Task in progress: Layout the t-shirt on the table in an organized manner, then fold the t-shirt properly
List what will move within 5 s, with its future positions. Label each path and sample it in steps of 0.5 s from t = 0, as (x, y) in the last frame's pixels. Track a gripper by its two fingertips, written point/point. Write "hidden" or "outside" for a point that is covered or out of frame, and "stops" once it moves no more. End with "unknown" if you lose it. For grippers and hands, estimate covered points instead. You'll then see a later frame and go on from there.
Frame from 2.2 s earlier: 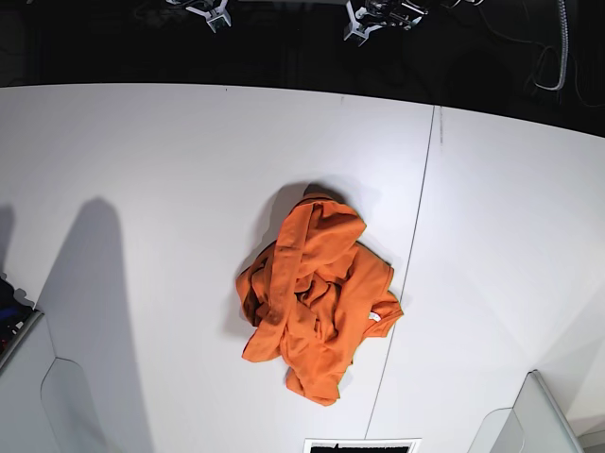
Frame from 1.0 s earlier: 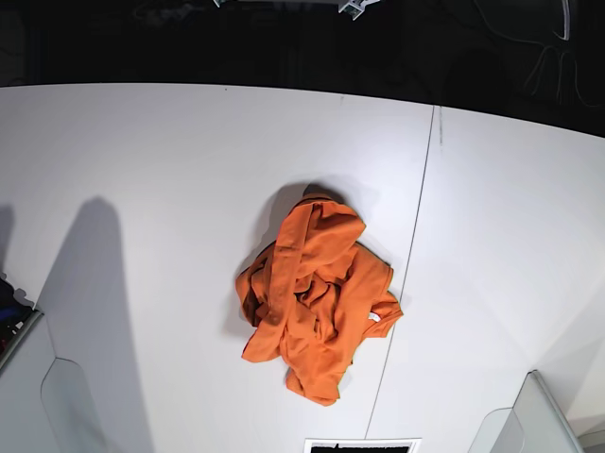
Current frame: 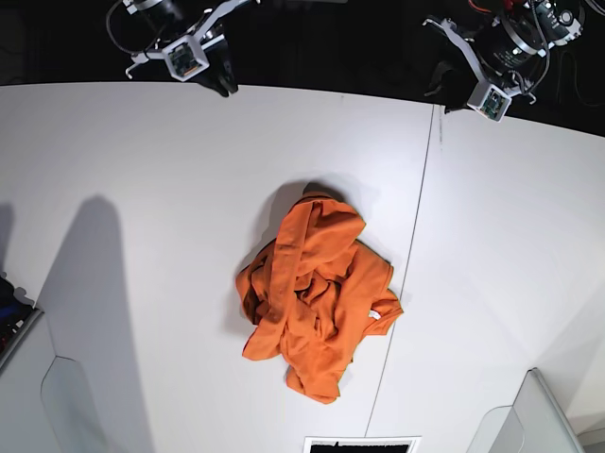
orange t-shirt: (318, 293) (318, 293) (318, 293) (320, 294) (324, 296) (309, 287) (272, 260) (265, 258) (264, 257) (279, 256) (298, 255)
robot's left gripper: (441, 116)/(415, 98) (433, 262)/(405, 243) (388, 320)/(362, 308) (373, 309)/(361, 305) (374, 317)/(372, 316) (408, 364)/(405, 363) (410, 350)/(385, 329) (428, 281)/(401, 263) (429, 251)/(404, 240) (385, 276)/(361, 272) (377, 302)/(376, 302)
robot's right gripper: (233, 102)/(227, 104) (284, 262)/(251, 269) (282, 294)/(252, 295) (303, 283)/(274, 285) (293, 292)/(292, 292) (204, 289)/(202, 289) (101, 265)/(75, 260) (128, 218)/(89, 209) (119, 168)/(83, 158) (128, 216)/(95, 203) (108, 220)/(106, 219)

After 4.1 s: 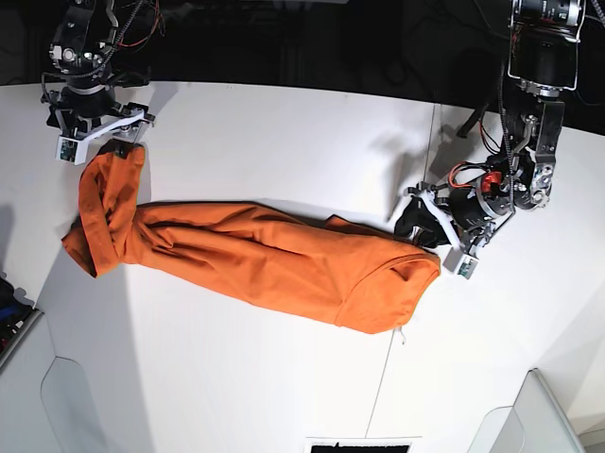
orange t-shirt: (264, 257) (283, 256) (302, 255) (321, 254) (302, 260) (291, 261) (289, 262) (289, 262) (290, 263) (295, 260) (300, 254)
robot's left gripper: (415, 250)/(390, 239) (377, 282)/(354, 279) (393, 320)/(391, 319) (499, 376)/(497, 375) (384, 368)/(379, 367) (401, 381)/(382, 374) (404, 260)/(387, 246) (449, 273)/(431, 264) (469, 253)/(450, 250) (455, 262)/(454, 262) (460, 281)/(458, 279)
robot's right gripper: (119, 166)/(84, 155) (129, 225)/(97, 212) (105, 212)/(102, 211) (73, 226)/(69, 225) (109, 243)/(85, 236) (104, 228)/(73, 217) (178, 229)/(142, 230) (156, 195)/(121, 192) (172, 212)/(151, 209) (143, 214)/(142, 214) (110, 214)/(90, 211)

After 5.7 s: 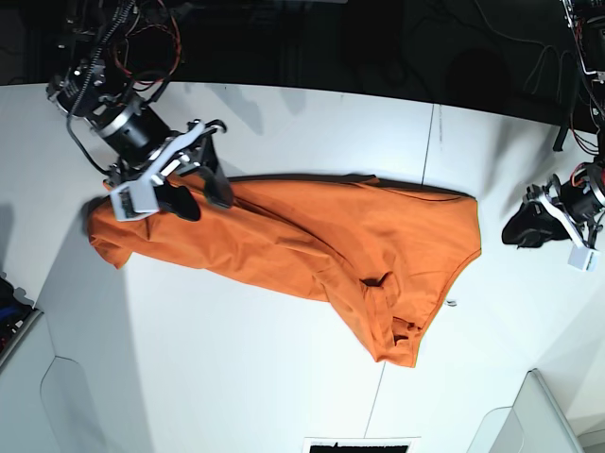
orange t-shirt: (297, 244) (297, 244) (297, 244) (286, 247) (275, 249) (270, 246) (268, 245) (265, 244) (259, 244) (266, 248) (285, 244)
robot's left gripper: (517, 252)/(499, 245) (502, 214)/(483, 208) (502, 213)/(484, 207) (505, 237)/(487, 231) (434, 241)/(415, 229) (374, 249)/(355, 238) (337, 252)/(314, 243) (380, 303)/(356, 294) (397, 309)/(375, 304) (398, 305)/(397, 304) (455, 233)/(454, 232)
robot's right gripper: (223, 216)/(195, 224) (398, 198)/(378, 222) (405, 232)/(405, 233) (344, 323)/(332, 329) (243, 302)/(206, 298) (202, 236)/(167, 231) (203, 235)/(168, 230) (203, 235)/(168, 229) (203, 235)/(168, 229) (199, 233)/(164, 229) (172, 233)/(137, 230)

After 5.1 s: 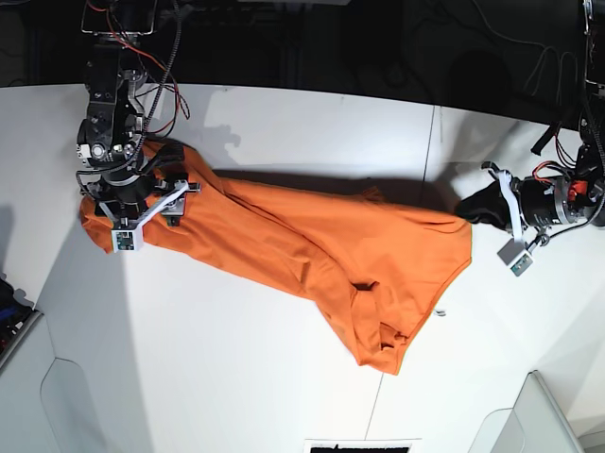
orange t-shirt: (291, 243) (291, 224) (291, 224) (291, 224) (293, 224) (282, 224) (283, 222) (284, 222) (284, 222) (281, 228) (278, 240)
robot's left gripper: (455, 212)/(454, 211) (479, 196)/(465, 181) (507, 236)/(486, 217) (495, 273)/(472, 254) (407, 246)/(385, 229) (457, 234)/(436, 219) (459, 234)/(437, 219) (459, 233)/(438, 218) stops
robot's right gripper: (170, 233)/(135, 230) (111, 269)/(75, 266) (34, 263)/(2, 252) (84, 257)/(59, 244) (100, 250)/(98, 249) (56, 258)/(37, 251) (122, 259)/(93, 264) (185, 142)/(155, 172) (176, 130)/(150, 162) (150, 196)/(150, 196) (137, 308)/(136, 309)

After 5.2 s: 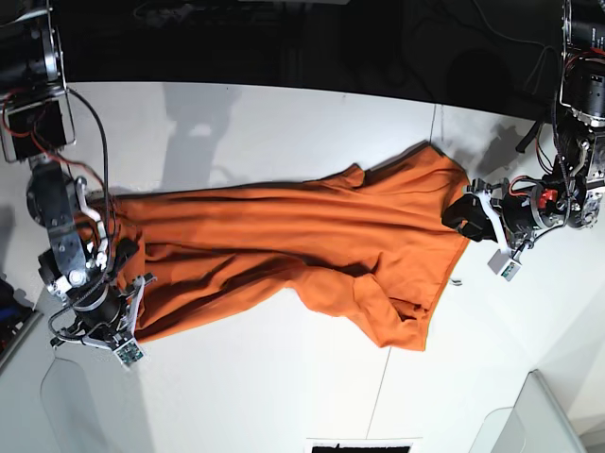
orange t-shirt: (277, 245) (266, 258) (266, 258) (268, 253) (268, 246) (261, 231) (261, 231) (261, 231) (261, 231) (257, 230) (246, 227)
robot's left gripper: (459, 229)/(438, 213) (459, 229)/(438, 214) (458, 227)/(438, 212) (456, 227)/(436, 213) (457, 224)/(436, 209) (456, 224)/(436, 210) (456, 224)/(435, 209) (455, 223)/(435, 208) (455, 224)/(435, 209) (454, 210)/(434, 195) (450, 213)/(430, 198)
robot's right gripper: (125, 353)/(124, 353) (124, 368)/(86, 374) (71, 271)/(37, 263) (87, 233)/(73, 228) (62, 211)/(61, 211) (50, 196)/(20, 190) (92, 204)/(65, 195) (80, 279)/(70, 276) (151, 247)/(151, 247) (115, 239)/(115, 239) (94, 238)/(94, 238)

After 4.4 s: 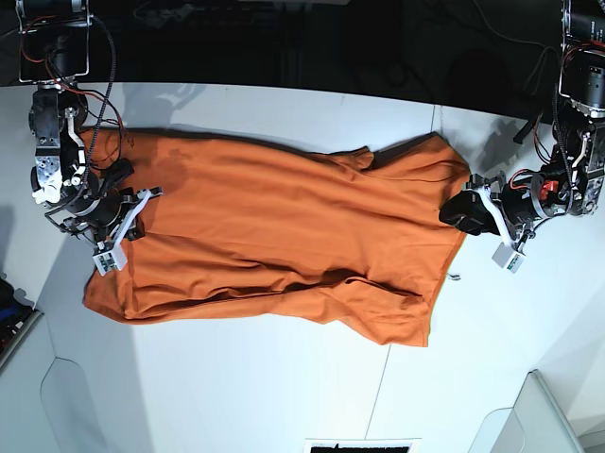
orange t-shirt: (260, 230) (249, 228) (239, 225) (232, 224) (231, 224) (229, 226) (224, 230) (222, 230) (221, 230) (220, 240) (225, 241)
robot's left gripper: (454, 213)/(434, 199) (451, 210)/(431, 196) (428, 227)/(408, 208) (429, 223)/(409, 203) (427, 206)/(407, 187) (427, 205)/(407, 186) (418, 213)/(398, 193) (367, 201)/(347, 183) (371, 193)/(352, 179) (374, 190)/(354, 175) (384, 180)/(365, 165)
robot's right gripper: (134, 243)/(134, 243) (92, 238)/(92, 238) (111, 259)/(111, 259) (311, 261)/(291, 287) (356, 279)/(342, 305) (338, 288)/(323, 312) (327, 300)/(314, 318) (325, 300)/(312, 319) (284, 315)/(268, 330) (277, 388)/(275, 390) (215, 407)/(175, 421)

